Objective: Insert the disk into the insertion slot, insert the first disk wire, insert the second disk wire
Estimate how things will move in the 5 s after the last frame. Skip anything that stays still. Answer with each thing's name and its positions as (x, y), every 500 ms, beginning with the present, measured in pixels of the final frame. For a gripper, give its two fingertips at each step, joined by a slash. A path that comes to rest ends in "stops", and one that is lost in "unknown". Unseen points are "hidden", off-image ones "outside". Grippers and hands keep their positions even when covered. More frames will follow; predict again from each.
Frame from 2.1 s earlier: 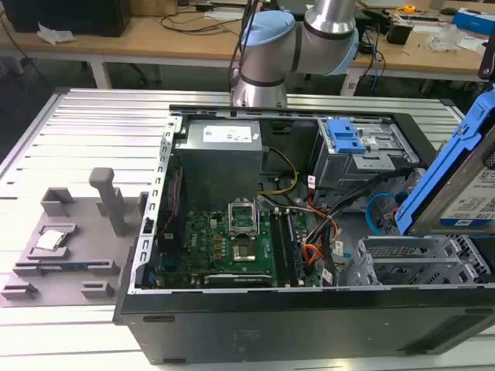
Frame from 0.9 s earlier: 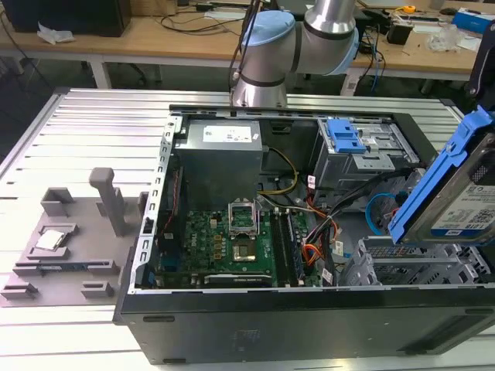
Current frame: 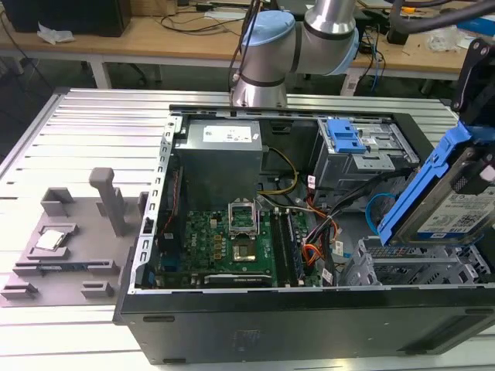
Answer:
hard disk in blue caddy: (462, 192) (456, 197) (449, 202) (443, 207) (435, 215) (426, 224) (417, 235) (405, 252) (401, 259) stops
gripper: (453, 163)/(467, 183) (443, 175)/(456, 195) (438, 179)/(450, 199) (434, 185)/(446, 205) (429, 191)/(441, 211) (423, 200)/(433, 220) (423, 200)/(434, 220) (422, 198)/(435, 222) (428, 210)/(428, 211) (428, 211)/(428, 211) (435, 207)/(435, 207)

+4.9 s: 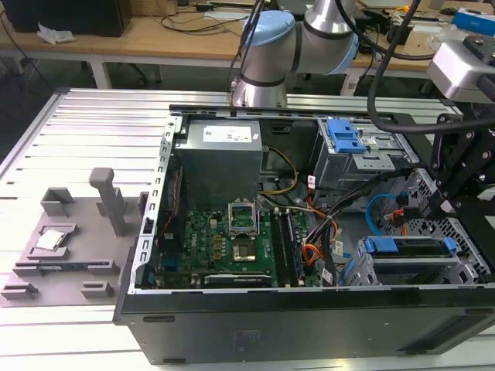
gripper: (435, 207)/(435, 208) (433, 204)/(433, 204) (427, 204)/(427, 205) (425, 197)/(425, 198) (423, 195)/(426, 200) (419, 195)/(426, 207) (414, 200)/(420, 212) (414, 203)/(420, 215) (415, 206)/(418, 211) (417, 208)/(419, 213) (427, 220)/(429, 225)

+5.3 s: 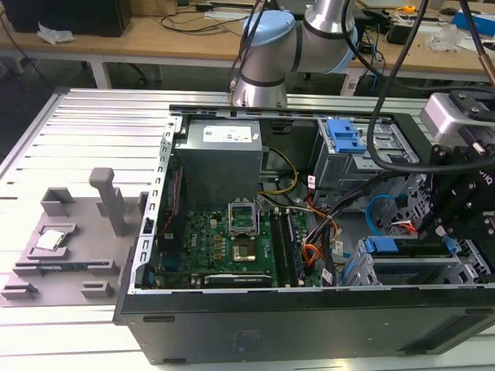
gripper: (429, 226)/(432, 232) (428, 226)/(431, 232) (428, 225)/(431, 231) (427, 227)/(430, 233) (427, 229)/(430, 234) (427, 230)/(430, 235) (426, 230)/(430, 236) (435, 215)/(441, 226) (449, 207)/(449, 207) (451, 204)/(452, 204) (451, 204)/(452, 204)

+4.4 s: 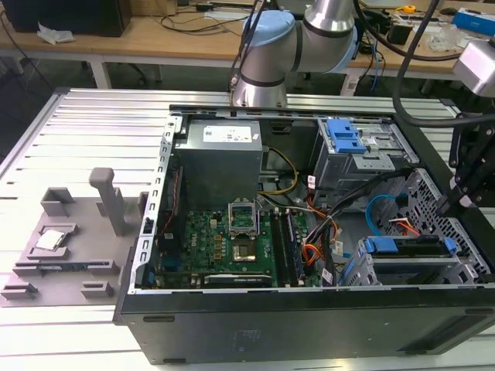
gripper: (451, 204)/(452, 204) (451, 204)/(452, 204) (452, 204)/(452, 204) (452, 203)/(452, 204) (447, 195)/(458, 212) (442, 189)/(452, 206) (423, 182)/(432, 198) (399, 184)/(408, 200) (398, 188)/(409, 204) (399, 192)/(412, 207) (404, 198)/(407, 202)

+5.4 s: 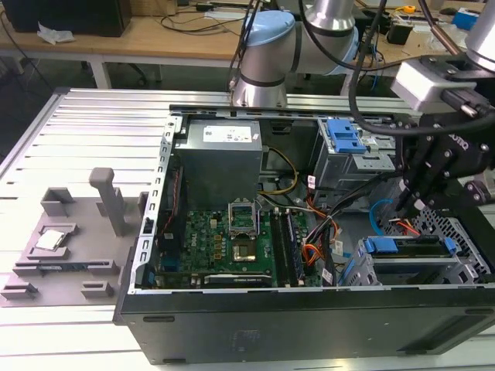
blue SATA data cable: (383, 212) (386, 217) (386, 219) (387, 219) (390, 220) stops
gripper: (407, 205)/(410, 208) (413, 219)/(417, 223) (410, 222)/(412, 226) (415, 224)/(417, 228) (416, 226)/(419, 230) (415, 227)/(418, 231) (415, 229)/(417, 233) (415, 231)/(418, 235) (415, 232)/(418, 236) stops

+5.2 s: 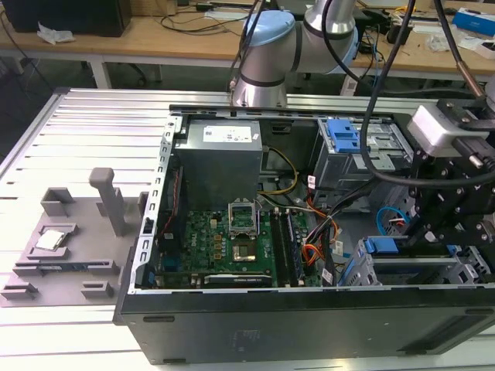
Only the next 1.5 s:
gripper: (416, 228)/(422, 237) (423, 219)/(429, 228) (433, 214)/(434, 214) (435, 211)/(435, 212)

